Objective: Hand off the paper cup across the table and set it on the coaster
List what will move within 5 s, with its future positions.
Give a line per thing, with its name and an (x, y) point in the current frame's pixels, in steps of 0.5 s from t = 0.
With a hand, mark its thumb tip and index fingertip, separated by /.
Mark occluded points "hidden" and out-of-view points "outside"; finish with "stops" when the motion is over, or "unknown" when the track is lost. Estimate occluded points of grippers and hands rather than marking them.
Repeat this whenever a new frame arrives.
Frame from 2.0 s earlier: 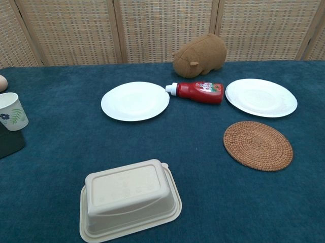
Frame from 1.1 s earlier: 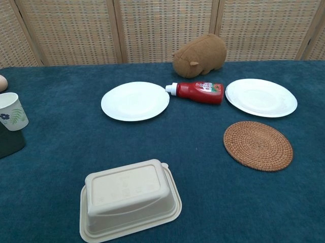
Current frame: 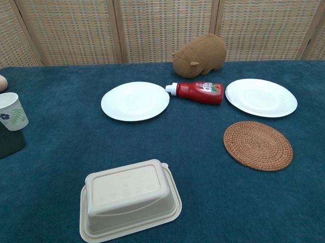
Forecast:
white paper cup with floral print: (10, 112) (10, 112) (10, 112) (10, 112) (10, 114) (15, 108) (39, 89) (90, 78) (131, 93) (143, 110) (139, 118)
left robot hand: outside outside (0, 111)/(13, 86) (0, 114)/(17, 89) (0, 118)/(13, 95) (3, 113)/(15, 91) (30, 94)/(42, 71) (82, 83)/(96, 59) (123, 99)/(139, 75) (134, 117)/(157, 87) (121, 116)/(152, 75)

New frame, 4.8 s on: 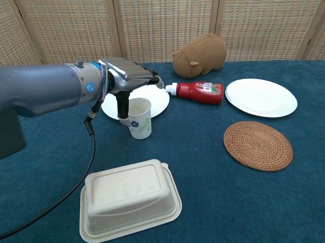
left robot hand: (131, 125)/(162, 88) (107, 104)/(137, 57) (70, 87)/(98, 30) outside outside outside outside outside outside outside outside
right robot hand: outside outside outside outside outside (215, 98)/(180, 28) (165, 108)/(132, 45) (132, 122)/(105, 75) (141, 129)/(119, 91) (149, 132)/(131, 98) (151, 132)/(137, 102)

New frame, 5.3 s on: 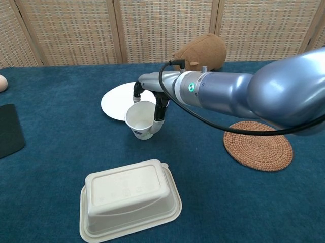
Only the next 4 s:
white paper cup with floral print: (142, 120) (160, 106) (222, 102) (264, 111) (262, 120) (257, 127) stops
right robot hand: (150, 132)/(137, 103) (169, 118)/(154, 89) (231, 114)/(215, 84) (274, 125)/(257, 94) (271, 132)/(254, 101) (267, 139)/(250, 108) (281, 137)/(252, 92) (312, 126)/(282, 78) outside

